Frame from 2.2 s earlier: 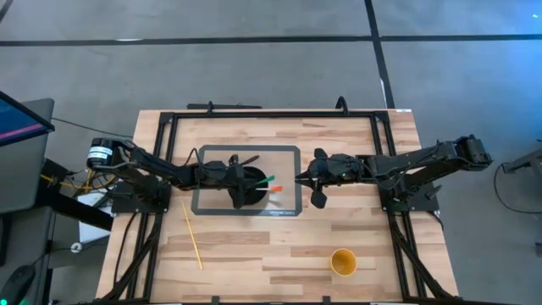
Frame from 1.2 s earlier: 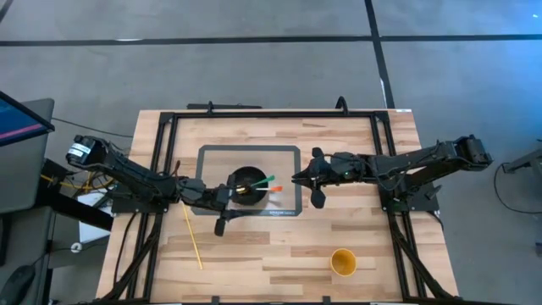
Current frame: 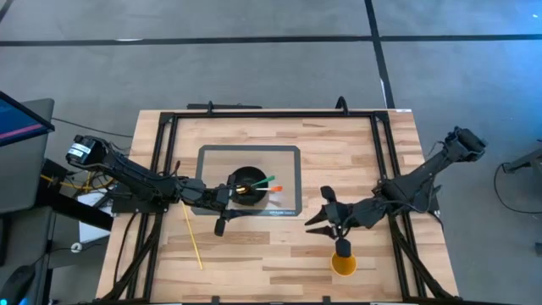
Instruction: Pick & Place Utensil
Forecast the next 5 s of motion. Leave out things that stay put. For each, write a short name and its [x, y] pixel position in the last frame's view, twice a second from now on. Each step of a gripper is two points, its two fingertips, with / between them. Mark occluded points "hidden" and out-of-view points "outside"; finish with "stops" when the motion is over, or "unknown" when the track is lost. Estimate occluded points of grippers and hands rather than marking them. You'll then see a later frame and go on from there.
yellow cup: [343, 262] [343, 262] hidden [343, 262] [343, 262] [343, 262] [338, 260] [324, 238] [308, 210] [300, 178] [288, 152]
robot's right gripper: [307, 232]/[306, 227] [316, 255]/[312, 243] [332, 284]/[329, 275] [347, 281]/[345, 272] [344, 278]/[343, 269] [346, 269]/[346, 267] [343, 269]/[343, 269] [325, 251]/[325, 251] [309, 223]/[309, 223] [300, 191]/[300, 190] [290, 160]/[290, 160]

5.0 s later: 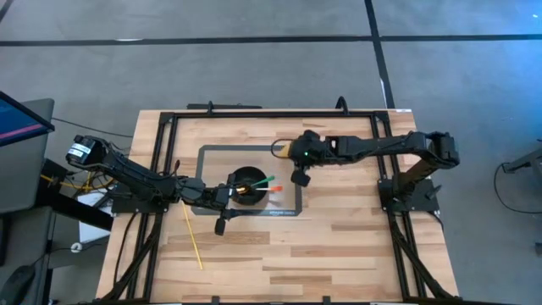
robot's left gripper: [254, 205]/[253, 213] [254, 206]/[252, 213] [254, 206]/[252, 213] [254, 206]/[252, 213] [254, 206]/[252, 213] [254, 205]/[253, 212] [254, 190]/[255, 197] [228, 181]/[231, 187] [196, 195]/[201, 197] [183, 202]/[189, 203] [179, 212]/[185, 213]
robot's right gripper: [290, 160]/[290, 160] [284, 161]/[284, 161] [281, 164]/[281, 163] [280, 166]/[281, 162] [279, 159]/[280, 155] [287, 155]/[288, 151] [292, 165]/[292, 161] [302, 161]/[302, 157] [300, 160]/[301, 155] [298, 161]/[299, 156] [290, 149]/[291, 145]

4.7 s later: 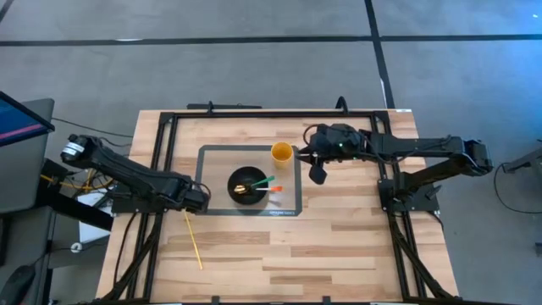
yellow straw: [192, 235] [191, 235] [190, 235] [182, 238] [192, 239] [219, 231] [252, 199] [278, 163] [281, 147] [286, 145] [288, 148]
robot's left gripper: [181, 206]/[188, 207] [180, 212]/[187, 213] [183, 213]/[188, 213] [187, 214]/[187, 214] [200, 212]/[200, 212] [234, 205]/[234, 205] [264, 184]/[264, 185] [283, 161]/[284, 162] [285, 136]/[285, 136] [296, 133]/[296, 133] [298, 138]/[298, 139]
robot's right gripper: [297, 159]/[297, 155] [291, 148]/[292, 144] [292, 146]/[293, 142] [292, 146]/[293, 142] [292, 146]/[293, 142] [292, 146]/[293, 142] [296, 150]/[297, 146] [305, 159]/[306, 155] stops

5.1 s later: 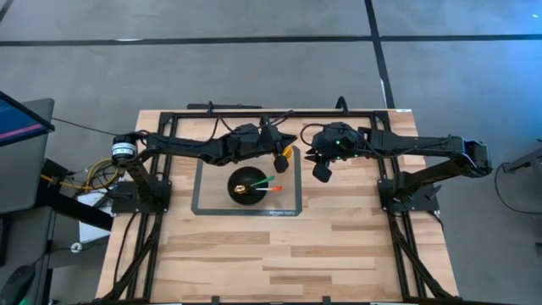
robot's left gripper: [296, 138]/[297, 139] [293, 137]/[295, 141] [291, 143]/[293, 148] [265, 156]/[267, 162] [238, 145]/[238, 152] [232, 152]/[233, 159] [218, 152]/[218, 159] [214, 158]/[215, 164] [212, 161]/[213, 167] [214, 165]/[214, 171] [214, 167]/[214, 173]

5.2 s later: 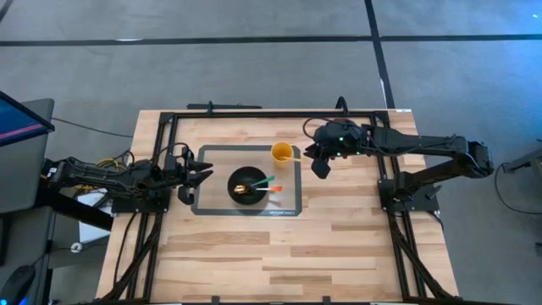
robot's right gripper: [303, 155]/[305, 151] [315, 156]/[315, 151] [332, 154]/[332, 150] [337, 161]/[337, 157] [342, 165]/[342, 161] [340, 169]/[340, 165] stops

